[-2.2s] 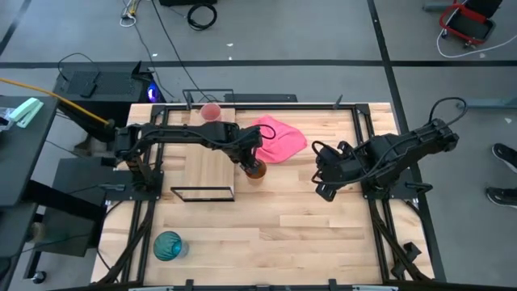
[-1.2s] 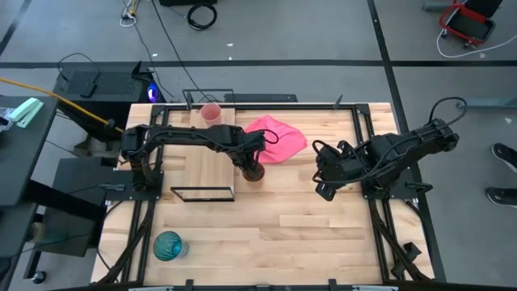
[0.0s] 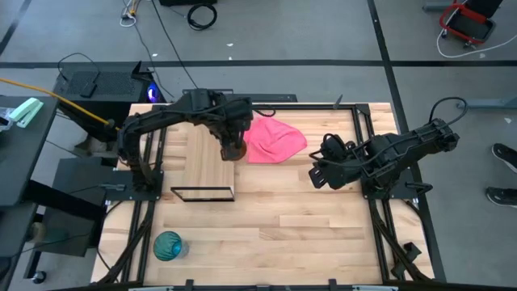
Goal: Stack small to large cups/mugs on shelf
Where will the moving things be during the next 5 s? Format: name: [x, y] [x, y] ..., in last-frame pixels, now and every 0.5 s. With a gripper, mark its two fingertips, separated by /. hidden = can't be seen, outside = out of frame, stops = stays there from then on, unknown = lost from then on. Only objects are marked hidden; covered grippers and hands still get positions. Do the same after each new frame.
orange-brown cup: [235, 150] [221, 138] [211, 145] [210, 149] [208, 142] [207, 141] [206, 138] [205, 141] [206, 143] [206, 145] [207, 148]
robot's left gripper: [234, 139]/[234, 139] [217, 127]/[217, 127] [208, 135]/[208, 135] [206, 138]/[206, 138] [205, 132]/[205, 132] [202, 131]/[202, 131] [202, 130]/[202, 130] [202, 133]/[202, 133] [200, 134]/[200, 134] [202, 136]/[202, 136] [203, 139]/[203, 139]
robot's right gripper: [313, 164]/[318, 161] [313, 160]/[317, 158] [312, 154]/[317, 151] [312, 152]/[317, 149] [312, 151]/[317, 148] [312, 150]/[317, 147] [312, 149]/[317, 146] [310, 149]/[315, 146] stops

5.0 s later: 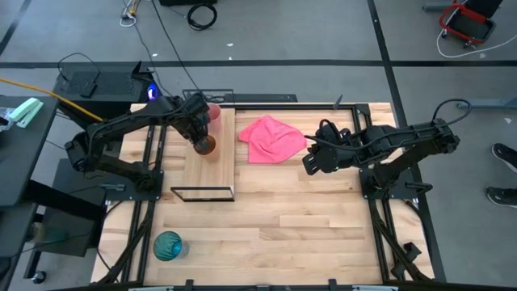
robot's left gripper: [203, 139]/[203, 139] [203, 138]/[203, 139] [202, 137]/[204, 140] [198, 133]/[203, 137] [191, 138]/[195, 141] [200, 159]/[200, 161] [192, 215]/[192, 216] [158, 229]/[159, 229] [157, 232]/[158, 233] stops
robot's right gripper: [308, 149]/[312, 146] [308, 149]/[311, 147] [308, 149]/[311, 146] [308, 149]/[311, 146] [308, 149]/[311, 147] [309, 165]/[311, 161] [312, 178]/[314, 173] [311, 172]/[313, 168] stops

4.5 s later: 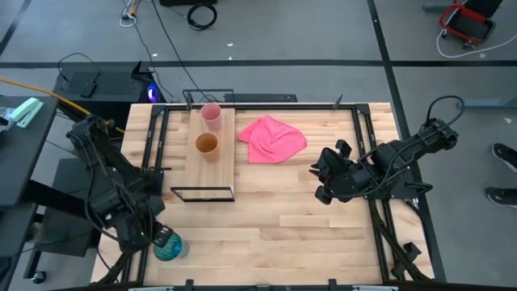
teal translucent tumbler: [170, 246] [170, 246] [171, 247] [172, 249] [173, 250] [174, 250] [174, 250] [177, 248] [187, 247] [212, 224] [216, 177]
robot's left gripper: [159, 236]/[160, 237] [158, 232]/[161, 234] [159, 233]/[163, 235] [161, 234]/[165, 237] [165, 235]/[169, 238] [166, 237]/[170, 240] [166, 238]/[170, 240] [167, 238]/[169, 240] [172, 239]/[172, 239] [193, 223]/[193, 223] [193, 157]/[193, 157]

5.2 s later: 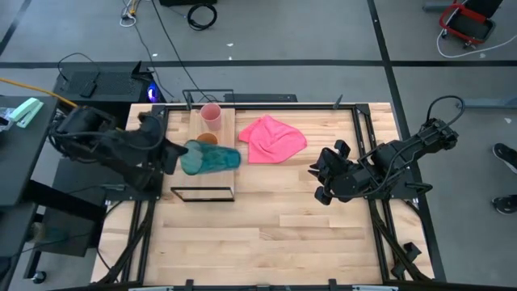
teal translucent tumbler: [209, 158] [205, 163] [201, 168] [199, 170] [203, 171] stops
robot's left gripper: [186, 150]/[186, 150] [191, 154]/[191, 154] [188, 162]/[189, 162] [187, 161]/[187, 161] [193, 162]/[193, 162] [197, 164]/[197, 164] [196, 164]/[197, 165] [195, 164]/[198, 165] [194, 162]/[199, 166] [196, 142]/[202, 146] [195, 141]/[198, 148]

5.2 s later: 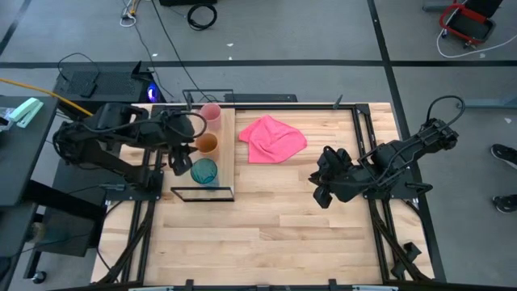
robot's left gripper: [194, 141]/[197, 149] [184, 138]/[186, 147] [170, 133]/[170, 141] [158, 133]/[155, 142] [137, 124]/[134, 132] [136, 125]/[133, 133] [136, 124]/[133, 132] [158, 140]/[156, 148] [172, 154]/[169, 162] [181, 161]/[179, 168] [187, 164]/[184, 171]
robot's right gripper: [309, 180]/[311, 176] [303, 184]/[304, 180] [344, 161]/[343, 157] [369, 153]/[365, 150] [398, 121]/[394, 117] [391, 128]/[388, 124] [387, 132]/[384, 128] [370, 150]/[367, 146] [358, 169]/[354, 166] [353, 174]/[350, 171] [353, 174]/[350, 171]

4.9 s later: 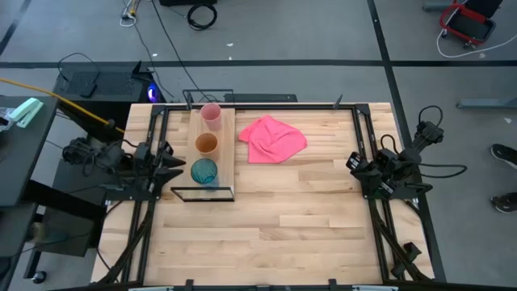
robot's left gripper: [186, 163]/[184, 171] [189, 166]/[186, 173] [191, 168]/[188, 175] [191, 168]/[189, 175] [192, 151]/[192, 158] [182, 123]/[186, 128] [166, 106]/[172, 109] [178, 114]/[183, 118] stops
robot's right gripper: [353, 174]/[350, 171] [349, 165]/[346, 162] [340, 148]/[339, 145] [336, 147]/[335, 144] [336, 144]/[335, 141] [334, 146]/[333, 143] [334, 146]/[333, 142] [330, 148]/[330, 145] [326, 151]/[326, 148] [324, 150]/[325, 146] [320, 154]/[321, 151]

